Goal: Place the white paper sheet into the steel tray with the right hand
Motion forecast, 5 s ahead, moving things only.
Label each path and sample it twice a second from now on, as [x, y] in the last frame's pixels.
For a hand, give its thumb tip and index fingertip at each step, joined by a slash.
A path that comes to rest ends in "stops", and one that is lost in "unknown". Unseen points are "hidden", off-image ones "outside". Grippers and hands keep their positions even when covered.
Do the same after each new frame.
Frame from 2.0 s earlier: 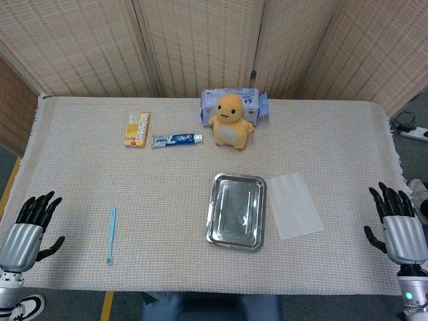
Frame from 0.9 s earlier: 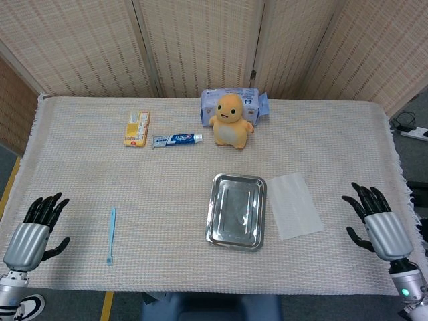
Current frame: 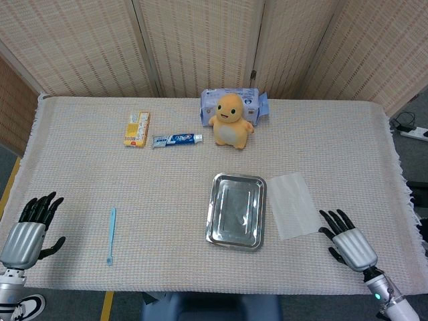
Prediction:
white paper sheet: [293, 205] [293, 205] [293, 205] [293, 205] [292, 204] [291, 203] [292, 202] [296, 195] [294, 183] [278, 171] [241, 178]
left robot hand: [64, 237]/[63, 198] [62, 239]/[60, 200] [63, 242]/[61, 201] [62, 245]/[60, 203] [61, 244]/[60, 204] [59, 241]/[59, 203] [58, 239]/[58, 203] [59, 239]/[60, 203] [60, 239]/[62, 203] [59, 239]/[60, 203] [53, 237]/[53, 201]
right robot hand: [329, 248]/[319, 231] [318, 242]/[307, 226] [314, 242]/[305, 225] [313, 237]/[304, 222] [311, 232]/[302, 217] [309, 230]/[303, 215] [309, 224]/[306, 215] [315, 208]/[313, 201] [309, 180]/[306, 176] [287, 153]/[283, 150] [251, 160]/[248, 158]

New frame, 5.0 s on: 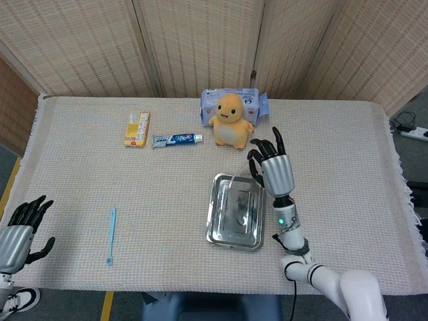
white paper sheet: [241, 178] [233, 195] [242, 209] [248, 209] [252, 213] [248, 219] [242, 221] [238, 212] stops
right robot hand: [251, 160]/[248, 158] [247, 207]/[241, 201] [261, 229]/[255, 221] [268, 228]/[263, 220] [275, 234]/[266, 217] [274, 241]/[257, 212] [261, 248]/[241, 217] [240, 241]/[227, 208] [246, 246]/[226, 213] [245, 242]/[225, 210] [241, 247]/[221, 214]

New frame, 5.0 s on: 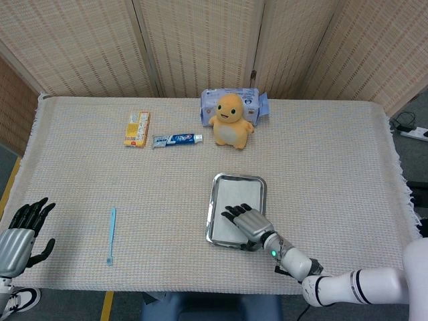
right robot hand: [241, 247]/[221, 214] [248, 241]/[227, 208] [260, 231]/[239, 204] [273, 240]/[258, 215] [275, 248]/[261, 224] [272, 247]/[258, 224] [270, 244]/[256, 220] [266, 242]/[252, 219] [265, 240]/[251, 215] [280, 231]/[267, 204] [328, 229]/[322, 197]

